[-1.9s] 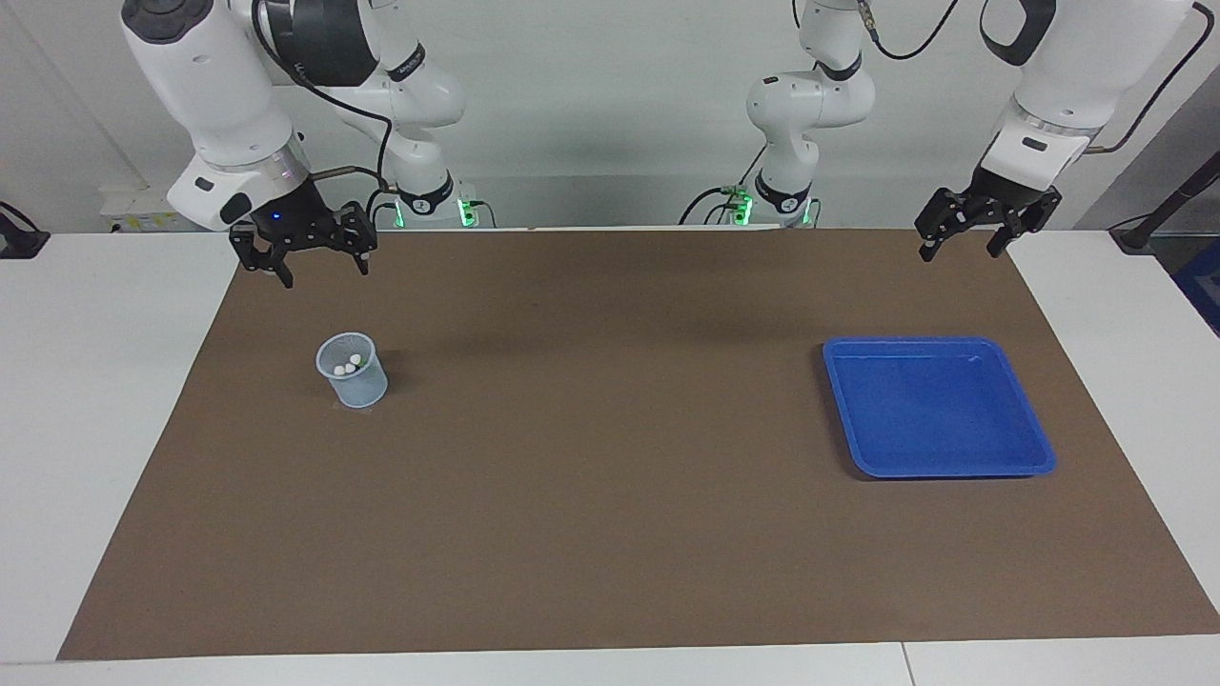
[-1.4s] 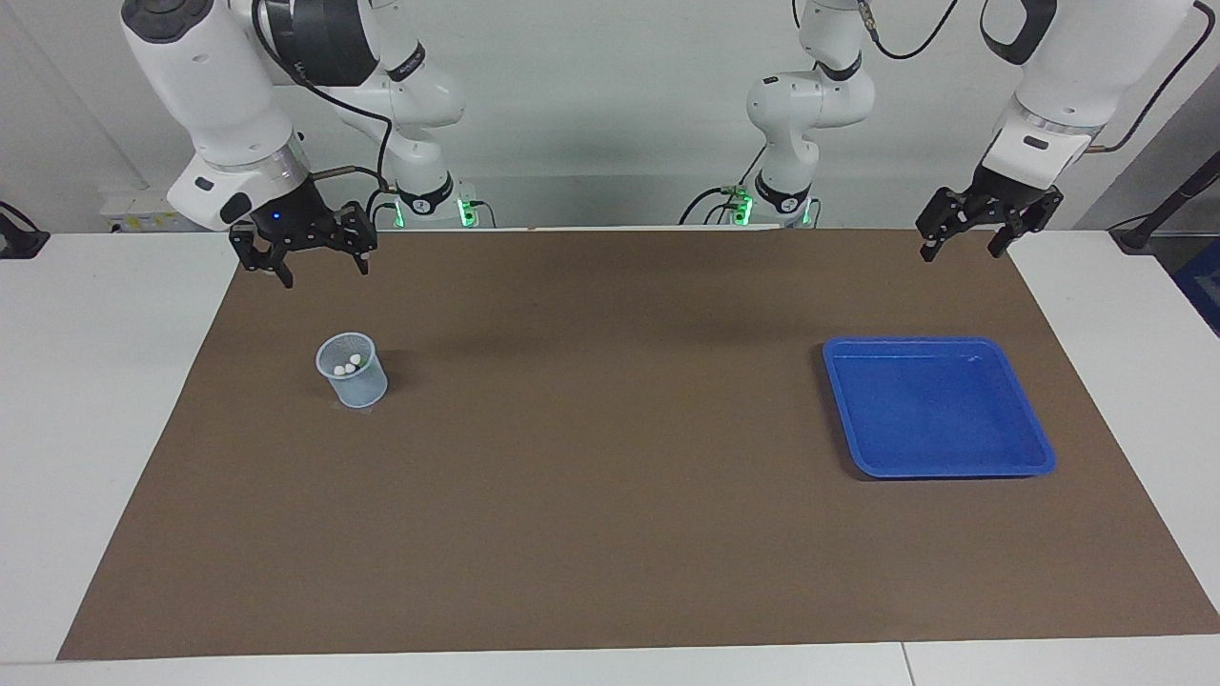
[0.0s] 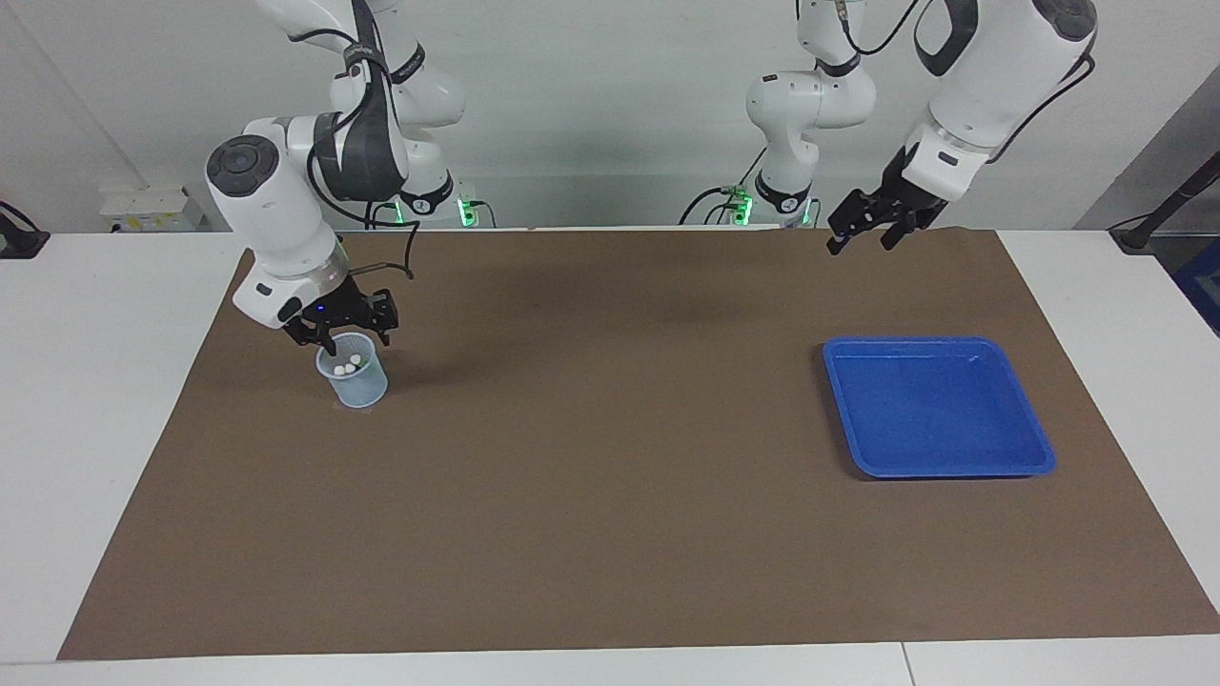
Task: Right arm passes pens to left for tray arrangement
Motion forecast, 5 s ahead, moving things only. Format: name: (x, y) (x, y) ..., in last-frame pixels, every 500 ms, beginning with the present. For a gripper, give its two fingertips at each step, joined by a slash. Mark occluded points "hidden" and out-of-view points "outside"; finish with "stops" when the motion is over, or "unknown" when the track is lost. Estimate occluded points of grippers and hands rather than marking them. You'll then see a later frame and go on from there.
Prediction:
green pen: (355, 375) (355, 375) (355, 375) (355, 375) (355, 375) (355, 375) (357, 374) (357, 358) (359, 328) (402, 293) (550, 287)
robot's left gripper: (835, 250)/(885, 245) (786, 248)/(827, 239) (761, 250)/(783, 240) (752, 265)/(755, 249) (726, 271)/(725, 254) (725, 272)/(719, 251) (715, 264)/(712, 243) (707, 254)/(711, 242) (716, 260)/(714, 240) (724, 264)/(714, 238) (700, 271)/(685, 242)
robot's right gripper: (336, 352)/(386, 342) (335, 357)/(376, 358) (343, 363)/(375, 370) (347, 356)/(375, 362) (345, 356)/(372, 363) (347, 359)/(370, 365) (349, 361)/(358, 363) (341, 341)/(352, 343) (327, 289)/(339, 290) (424, 270)/(435, 268) (553, 277)/(562, 276)

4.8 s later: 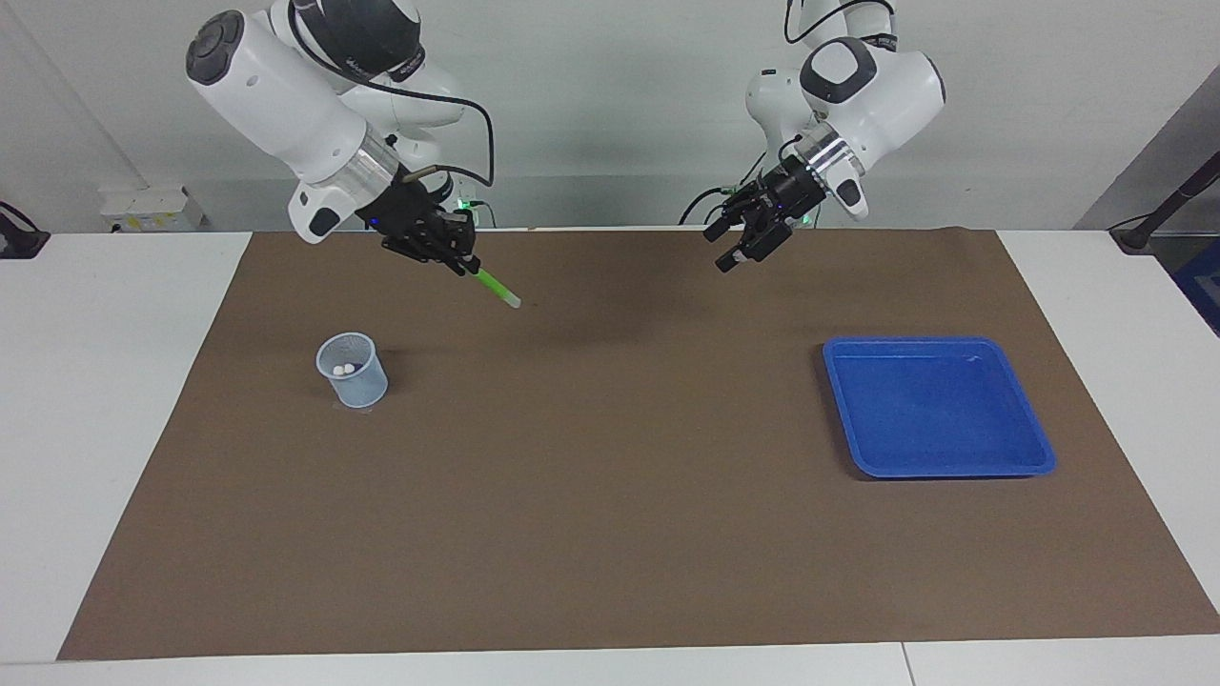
green pen: (494, 286) (639, 288) (664, 283) (668, 281) (669, 280) (669, 280) (671, 279) (674, 275) (675, 274) (706, 271) (777, 278)
robot's left gripper: (713, 272)/(697, 244) (685, 267)/(668, 240) (670, 269)/(649, 245) (668, 276)/(645, 253) (660, 288)/(641, 267) (659, 284)/(640, 263) (656, 281)/(642, 266) (661, 274)/(657, 270) (656, 270)/(652, 265) (684, 271)/(685, 268) (765, 275)/(773, 274)
robot's right gripper: (511, 275)/(520, 273) (613, 269)/(621, 268) (636, 263)/(644, 261) (638, 262)/(646, 260) (638, 262)/(646, 261) (638, 262)/(646, 260) (638, 262)/(646, 261) (643, 259)/(651, 257) (633, 262)/(651, 258) (570, 279)/(616, 272) (424, 310)/(481, 296)

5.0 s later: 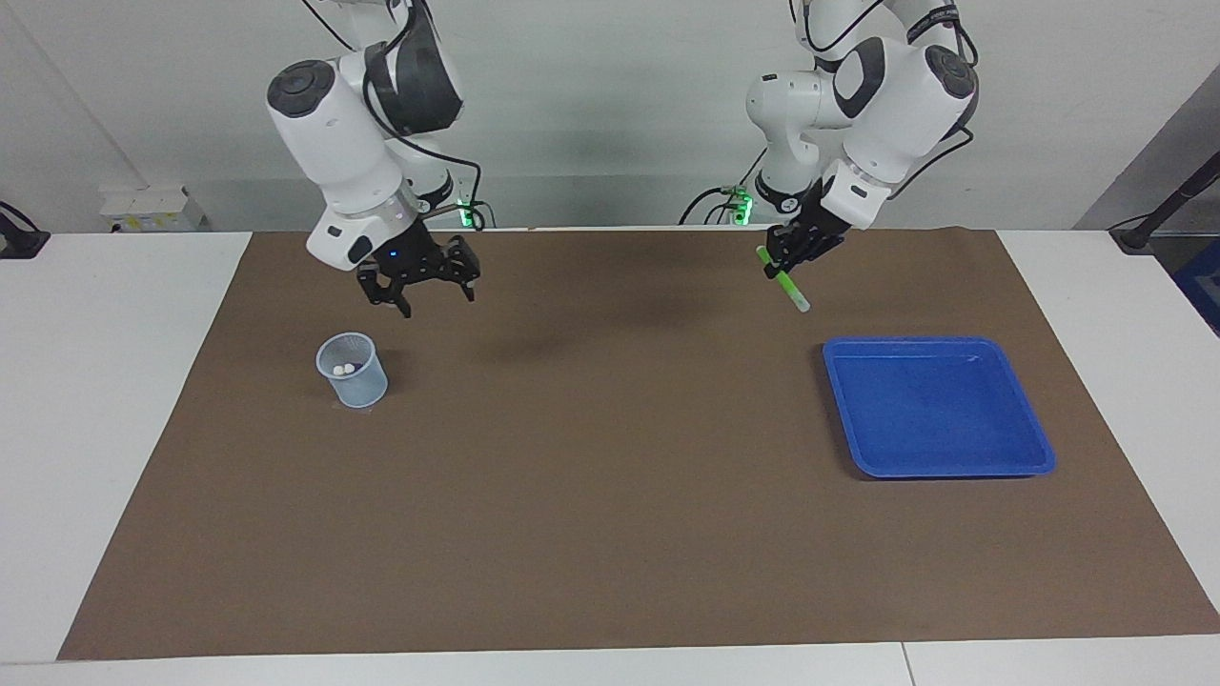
green pen: (783, 278) (858, 307) (891, 353) (894, 397) (885, 411) stops
yellow pen: (353, 379) (353, 379) (353, 379) (353, 379) (353, 379) (353, 379) (353, 379) (353, 379) (353, 378) (353, 377) (335, 348)
robot's left gripper: (773, 276)/(780, 275) (857, 295)/(867, 295) (889, 360)/(899, 360) (882, 393)/(891, 393) (875, 407)/(885, 407) (866, 406)/(898, 406) (871, 397)/(907, 397) (882, 374)/(918, 371) (850, 336)/(882, 322) (831, 312)/(856, 289) (811, 288)/(827, 261)
robot's right gripper: (412, 314)/(470, 299) (338, 354)/(394, 327) (331, 377)/(380, 352) (331, 376)/(370, 357) (335, 374)/(358, 364) (341, 371)/(346, 368) (335, 373)/(356, 365) (334, 378)/(358, 369) (339, 379)/(356, 373) (342, 377)/(353, 373) (321, 344)/(332, 339)

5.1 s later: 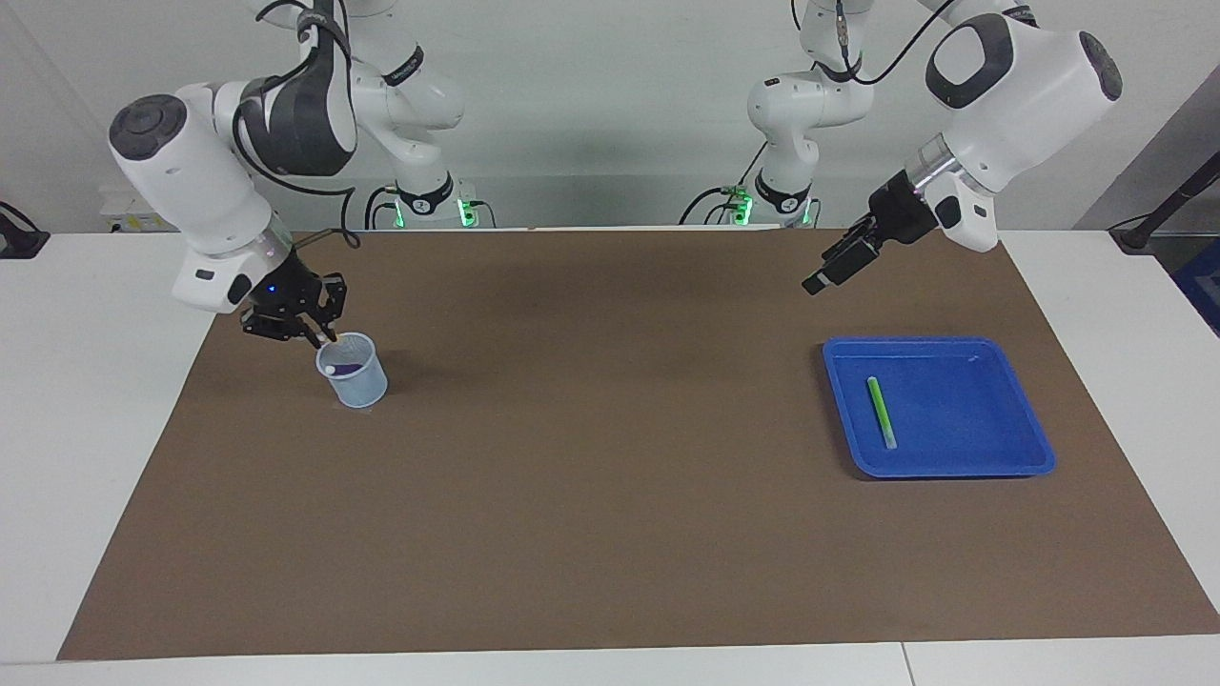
yellow pen: (330, 339) (417, 296) (534, 281) (661, 262) (679, 258) (681, 257) (681, 257) (681, 259) (681, 258) (686, 255) (764, 263)
robot's left gripper: (805, 284)/(819, 256) (792, 281)/(799, 246) (799, 292)/(788, 245) (746, 299)/(731, 251) (726, 296)/(704, 246) (704, 293)/(680, 246) (690, 285)/(673, 248) (682, 273)/(677, 264) (681, 272)/(677, 263) (686, 269)/(685, 262) (754, 260)/(760, 257)
robot's right gripper: (324, 333)/(336, 328) (436, 292)/(448, 287) (566, 283)/(577, 279) (645, 263)/(655, 260) (655, 259)/(664, 256) (654, 260)/(664, 257) (654, 260)/(663, 257) (655, 259)/(664, 256) (652, 259)/(663, 256) (576, 270)/(619, 263) (431, 291)/(489, 283)

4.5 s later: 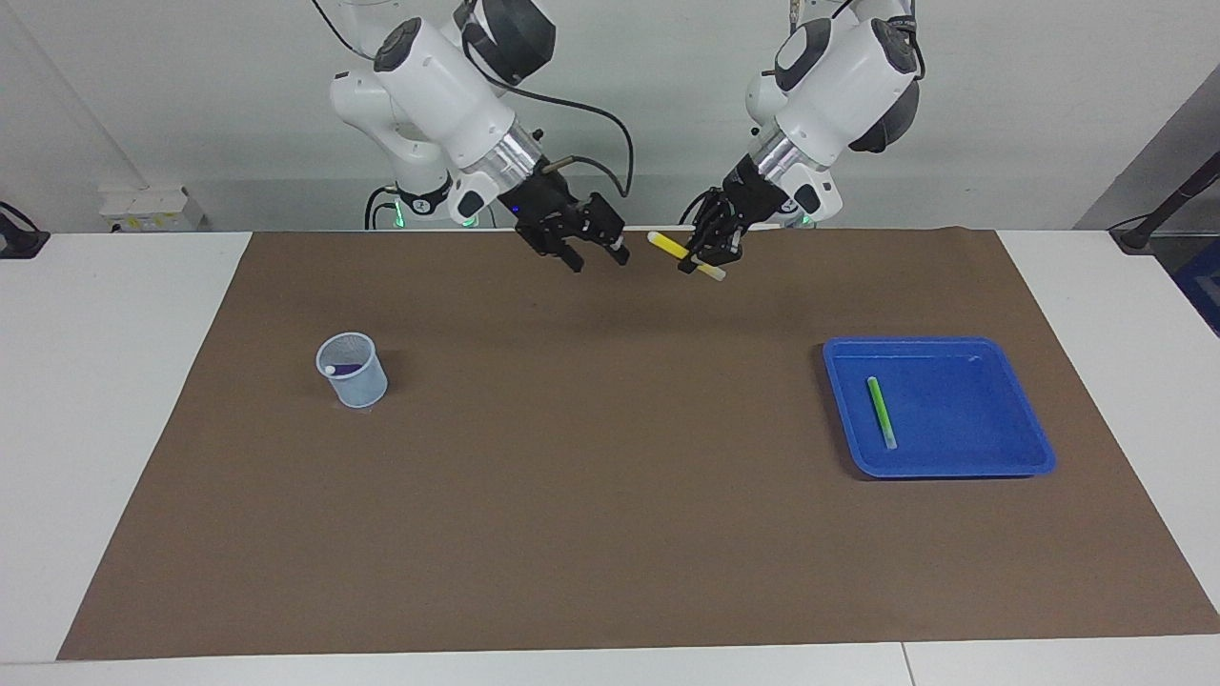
yellow pen: (686, 255) (765, 263) (843, 272) (913, 285) (935, 325) (931, 370) (925, 388) (923, 404) stops
purple pen: (347, 372) (347, 372) (347, 372) (347, 372) (347, 372) (347, 372) (345, 370) (341, 347) (365, 310) (435, 284) (540, 271)
robot's left gripper: (686, 269)/(685, 262) (754, 260)/(761, 257) (849, 268)/(860, 269) (906, 277)/(916, 277) (929, 334)/(939, 334) (923, 372)/(933, 372) (916, 400)/(925, 401) (917, 408)/(927, 408) (913, 409)/(934, 409) (919, 397)/(950, 398) (920, 358)/(953, 350)
robot's right gripper: (575, 270)/(618, 263) (430, 291)/(488, 283) (341, 318)/(399, 308) (313, 358)/(371, 351) (317, 372)/(364, 365) (322, 376)/(351, 372) (329, 376)/(340, 375) (319, 356)/(331, 355) (351, 307)/(364, 304) (455, 281)/(466, 277) (542, 275)/(552, 272)

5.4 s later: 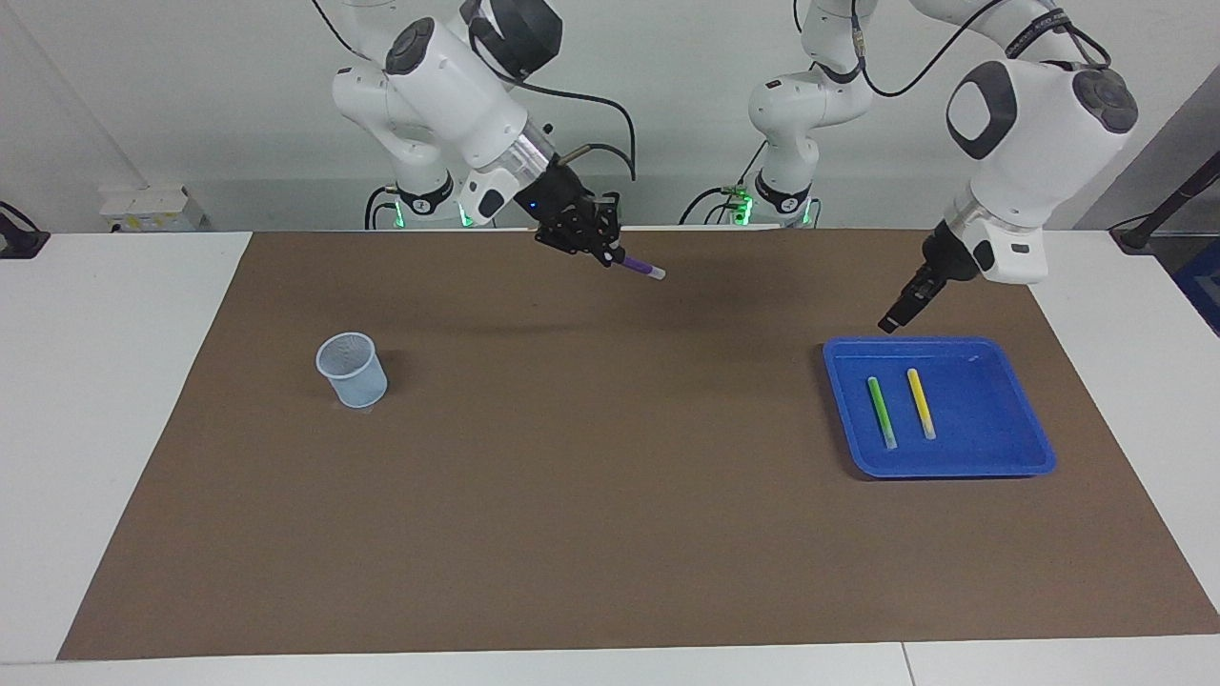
purple pen: (631, 263) (665, 247) (695, 246) stops
robot's left gripper: (889, 328)/(907, 305) (853, 314)/(844, 279) (792, 297)/(780, 261) (765, 280)/(745, 230) (730, 269)/(711, 219) (719, 276)/(698, 229) (715, 278)/(694, 233) (708, 276)/(692, 242) (696, 263)/(694, 259) stops
robot's right gripper: (609, 264)/(619, 261) (645, 245)/(655, 242) (670, 243)/(679, 240) (676, 243)/(686, 239) stops

